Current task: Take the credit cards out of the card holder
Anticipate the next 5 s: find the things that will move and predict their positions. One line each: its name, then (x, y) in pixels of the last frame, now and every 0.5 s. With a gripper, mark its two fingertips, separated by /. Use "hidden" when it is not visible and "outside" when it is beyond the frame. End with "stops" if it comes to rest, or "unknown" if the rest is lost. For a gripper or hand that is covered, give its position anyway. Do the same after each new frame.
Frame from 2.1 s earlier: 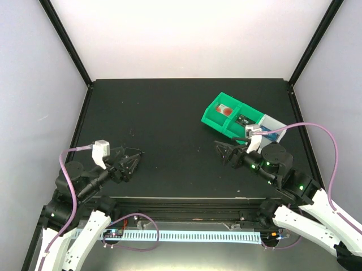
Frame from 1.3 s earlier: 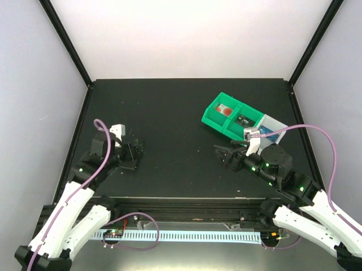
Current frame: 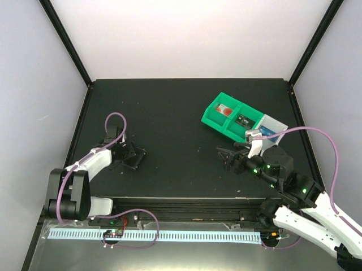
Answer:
black card holder: (135, 158) (148, 167) (154, 175) (157, 176) (161, 174) (169, 166) (171, 166) (172, 171) (173, 174) stops
robot's left gripper: (126, 156)/(137, 151) (141, 161)/(148, 157) (150, 169)/(158, 165) (141, 178)/(148, 174) (150, 174)/(152, 173) (161, 160)/(164, 158) (154, 164)/(161, 161) (153, 171)/(160, 167) (155, 174)/(162, 171) (156, 176)/(162, 172) (156, 177)/(162, 173)
robot's right gripper: (216, 150)/(234, 144) (209, 152)/(227, 148) (194, 163)/(206, 161) (176, 169)/(182, 167) (161, 167)/(166, 164) (168, 161)/(174, 158) (175, 153)/(181, 150) (178, 164)/(183, 162) (179, 170)/(185, 167) (171, 172)/(177, 168) (170, 175)/(176, 172)

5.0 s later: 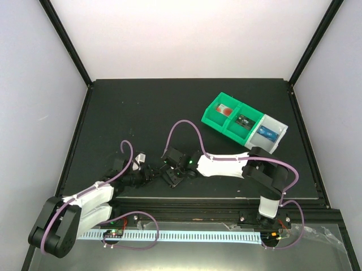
robot's left gripper: (156, 177)/(162, 173) (157, 175)/(164, 171) (159, 172)/(165, 168) (159, 174)/(164, 170) (159, 175)/(163, 171) (160, 175)/(165, 171) (167, 170)/(168, 170) (167, 171)/(168, 170) (162, 171)/(168, 167) (152, 164)/(164, 160) (157, 171)/(167, 168)
robot's right gripper: (171, 175)/(176, 171) (171, 172)/(171, 171) (168, 172)/(171, 171) (168, 170)/(173, 167) (169, 170)/(173, 168) (171, 169)/(171, 169) (174, 168)/(174, 168) (183, 167)/(183, 167) (188, 167)/(188, 167) (179, 166)/(179, 166) (175, 162)/(175, 162)

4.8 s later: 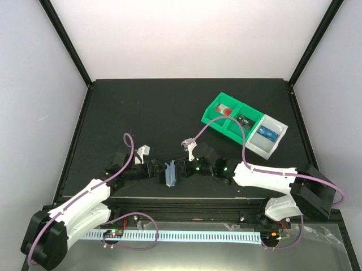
black card holder: (170, 173) (172, 175) (177, 176) stops
robot's left gripper: (156, 170)/(166, 167) (158, 173)/(166, 171) (160, 172)/(165, 171) (160, 173)/(166, 171) (160, 173)/(168, 170) (162, 171)/(170, 167) (162, 174)/(170, 169) (166, 174)/(173, 169) (168, 174)/(175, 170) (180, 170)/(186, 167) (180, 167)/(186, 165)
robot's right gripper: (175, 162)/(176, 162) (178, 163)/(178, 163) (190, 172)/(196, 171) (180, 166)/(189, 163) (178, 172)/(183, 170) (184, 177)/(188, 176) (184, 177)/(188, 176) (183, 177)/(187, 176) (185, 177)/(189, 175) (191, 168)/(197, 166) (186, 171)/(191, 169)

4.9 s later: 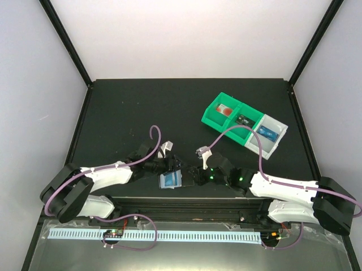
robot's left gripper: (180, 168)/(186, 165) (185, 167)/(191, 164) (179, 158)/(185, 156) (164, 173)/(169, 172) (162, 179)/(164, 178) (164, 178)/(164, 178) (163, 177)/(164, 177) (158, 177)/(162, 175) (163, 176)/(165, 175) stops
robot's right gripper: (187, 171)/(192, 168) (183, 175)/(188, 172) (176, 179)/(179, 177) (180, 182)/(184, 181) (178, 180)/(181, 179) (177, 176)/(180, 176) (179, 169)/(179, 169) (180, 169)/(183, 169) (180, 172)/(183, 172) (178, 172)/(181, 172) (180, 171)/(180, 171)

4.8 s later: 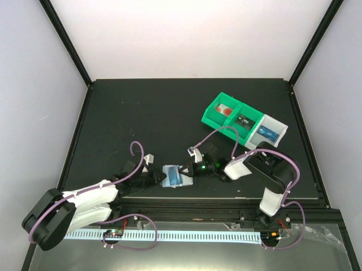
blue VIP credit card: (175, 176) (178, 176) (178, 176) (177, 176) (178, 175) (181, 174) (185, 171) (186, 164) (183, 159) stops
robot's left gripper: (163, 176)/(165, 175) (161, 177)/(163, 175) (159, 178)/(162, 177) (159, 178)/(162, 177) (159, 178)/(162, 177) (157, 176)/(161, 175) (158, 161)/(163, 161) (164, 156)/(171, 164) (176, 166)/(182, 180) (180, 164)/(185, 176) (181, 165)/(181, 166)
robot's right gripper: (179, 172)/(179, 172) (183, 171)/(183, 171) (181, 172)/(185, 172) (180, 172)/(183, 172) (182, 172)/(182, 172) (185, 170)/(185, 170) (191, 167)/(191, 167) (191, 162)/(191, 162) (188, 155)/(188, 155) stops

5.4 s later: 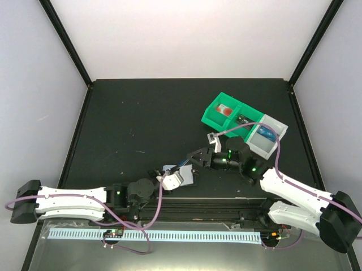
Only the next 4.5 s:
blue VIP credit card: (183, 163) (179, 158) (182, 159) (187, 159) (188, 158) (188, 157) (188, 156) (193, 149) (211, 133) (248, 130)
robot's left gripper: (178, 165)/(178, 166) (172, 162)/(173, 162) (173, 159)/(174, 160) (181, 161)/(182, 162) (179, 159)/(179, 159) (179, 157)/(179, 157) (180, 158)/(180, 158) (172, 157)/(180, 159) (162, 163)/(177, 166) (159, 165)/(176, 169)
robot's right gripper: (188, 156)/(192, 158) (191, 158)/(195, 154) (195, 165)/(198, 161) (195, 164)/(197, 161) (197, 163)/(199, 161) (196, 162)/(197, 161) (196, 162)/(196, 162) (196, 157)/(196, 157) (216, 137)/(216, 137) (250, 133)/(250, 133)

